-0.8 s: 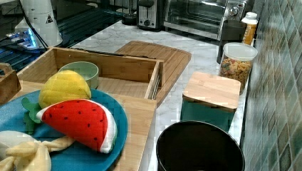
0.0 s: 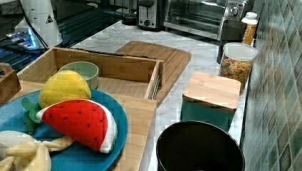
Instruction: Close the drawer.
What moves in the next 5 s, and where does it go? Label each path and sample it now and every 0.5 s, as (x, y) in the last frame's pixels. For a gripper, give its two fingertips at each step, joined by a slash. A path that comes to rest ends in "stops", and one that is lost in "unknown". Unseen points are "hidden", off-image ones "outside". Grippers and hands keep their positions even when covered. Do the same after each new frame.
wooden drawer: (91, 78) (91, 78) (91, 78) (91, 78) (91, 78) (91, 78) (90, 79) (87, 83) (78, 97) (67, 112) (60, 122)
light green bowl: (78, 77) (78, 77) (78, 77) (78, 77) (78, 77) (78, 77) (77, 78) (74, 81) hidden hidden hidden
black robot gripper: outside outside outside (159, 30)/(161, 28) (148, 39)/(150, 37) (135, 50)/(137, 47) (126, 59)/(128, 56) (121, 64)/(123, 62) (113, 76)/(115, 73) (104, 89)/(107, 86) (99, 96)/(101, 93)

